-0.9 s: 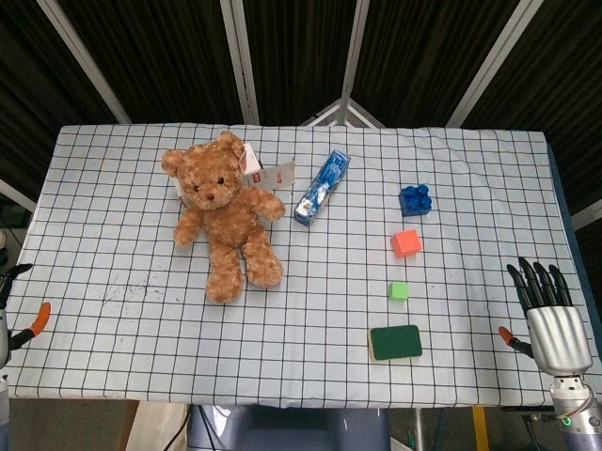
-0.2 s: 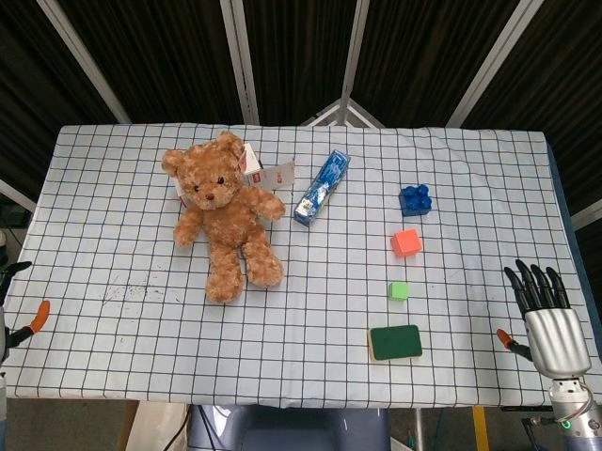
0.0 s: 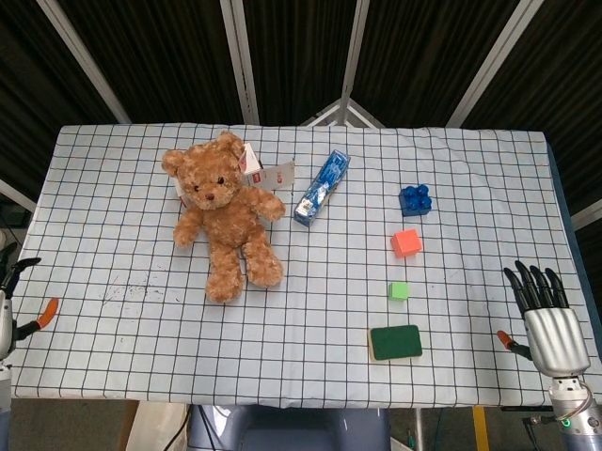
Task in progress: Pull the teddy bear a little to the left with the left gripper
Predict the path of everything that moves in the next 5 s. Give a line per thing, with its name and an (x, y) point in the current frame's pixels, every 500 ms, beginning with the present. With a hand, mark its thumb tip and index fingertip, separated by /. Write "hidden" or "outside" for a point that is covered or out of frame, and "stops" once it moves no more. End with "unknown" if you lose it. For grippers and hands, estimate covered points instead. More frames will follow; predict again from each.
left robot hand: (56, 299)/(41, 259) (115, 283)/(101, 235) (156, 261)/(144, 219) (176, 252)/(163, 218) (191, 250)/(178, 218) (192, 243)/(182, 218) (183, 234)/(176, 214) (176, 235)/(169, 215) stops

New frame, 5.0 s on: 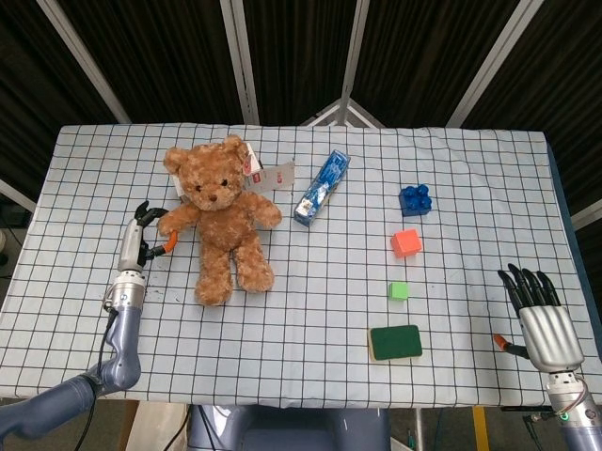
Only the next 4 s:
brown teddy bear: (221, 216) (210, 218) (221, 217) (210, 219) (213, 219) (218, 218) (211, 219) stops
left robot hand: (175, 231)/(168, 211) (166, 237)/(159, 218) (176, 230)/(169, 210) (165, 234)/(159, 215) (171, 234)/(165, 214) (180, 234)/(173, 212) (173, 236)/(166, 209) (152, 247)/(127, 202) (74, 280)/(54, 240)

